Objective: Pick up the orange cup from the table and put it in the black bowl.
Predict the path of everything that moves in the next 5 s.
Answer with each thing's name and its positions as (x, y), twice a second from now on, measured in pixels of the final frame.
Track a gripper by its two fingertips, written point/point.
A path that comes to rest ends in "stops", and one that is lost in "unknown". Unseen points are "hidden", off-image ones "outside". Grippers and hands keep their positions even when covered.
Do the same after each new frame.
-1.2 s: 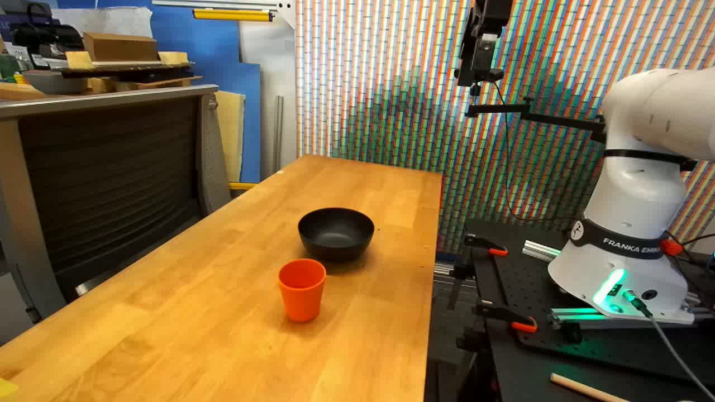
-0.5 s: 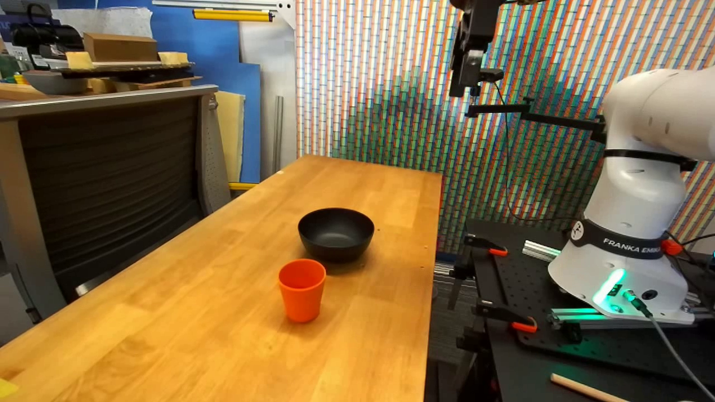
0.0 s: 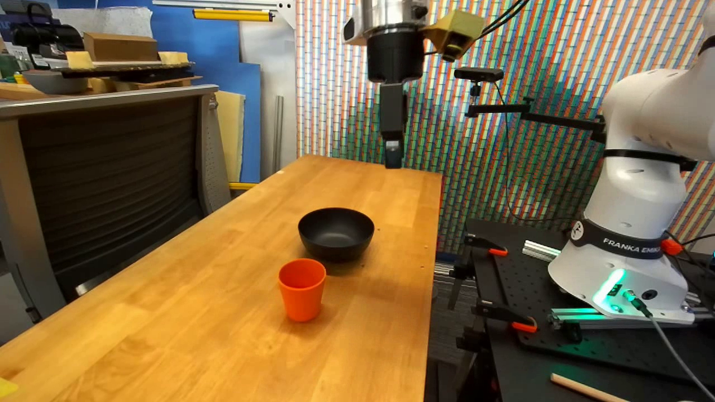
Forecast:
orange cup: (302, 289) (302, 289) (302, 289) (302, 289) (304, 290) (311, 289) (297, 248) (312, 205) (334, 202) (342, 217) (349, 231)
black robot gripper: (393, 168)/(393, 148) (348, 213)/(359, 190) (308, 255)/(329, 227) (308, 271)/(327, 242) (316, 281)/(325, 257) (319, 276)/(322, 271) (308, 236)/(311, 232) (325, 195)/(329, 193) (343, 192)/(351, 188) (345, 206)/(361, 198) (347, 218)/(369, 208)

